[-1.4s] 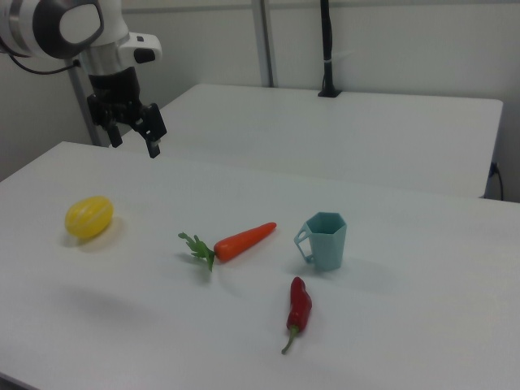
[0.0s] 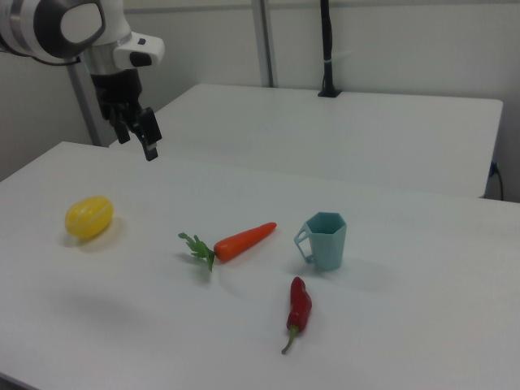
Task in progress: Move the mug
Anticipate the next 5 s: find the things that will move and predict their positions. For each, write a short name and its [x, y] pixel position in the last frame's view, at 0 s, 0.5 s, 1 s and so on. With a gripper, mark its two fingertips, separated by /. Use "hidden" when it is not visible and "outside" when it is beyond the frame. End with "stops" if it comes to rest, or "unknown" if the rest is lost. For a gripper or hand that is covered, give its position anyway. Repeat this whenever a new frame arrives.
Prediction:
gripper: [152, 159]/[127, 143] [159, 167]/[145, 147] [215, 173]/[205, 148] [260, 194]/[253, 168] [279, 208]/[274, 188] [288, 225]/[283, 207] [295, 241]/[289, 223] [303, 255]/[297, 238] [306, 260]/[300, 243] [310, 261]/[304, 246] [312, 262]/[308, 254]

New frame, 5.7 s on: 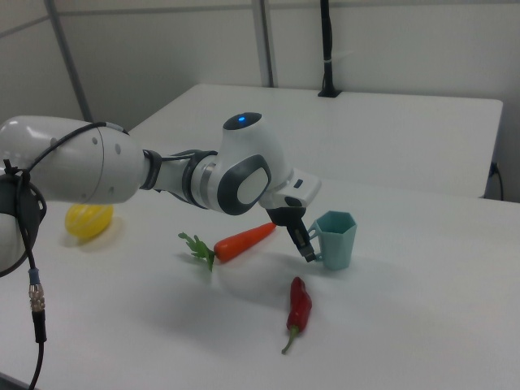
light blue hexagonal mug: [334, 240] [320, 207] [306, 174] [275, 165] [222, 186] [169, 207] [159, 253] [156, 264] [153, 273] stops
gripper: [312, 260]/[309, 254] [314, 250]/[311, 243] [306, 206]/[303, 200] [257, 167]/[253, 161] [202, 178]/[196, 174] [159, 227]/[150, 224] [150, 276]/[140, 275] [150, 296]/[141, 295] [148, 297]/[137, 295] [157, 296]/[124, 290] [146, 261]/[112, 253]

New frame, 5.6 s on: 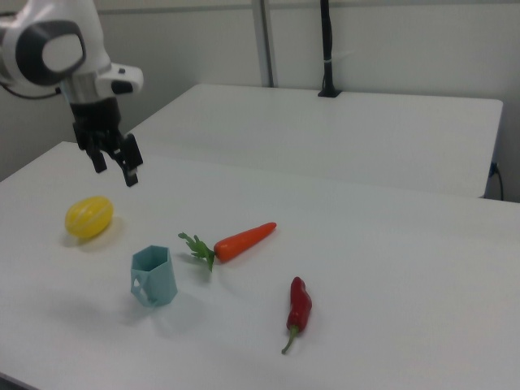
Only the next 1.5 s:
gripper: [132, 184]/[104, 172] [123, 156]/[95, 144] [157, 147]/[120, 139] [158, 147]/[120, 140]

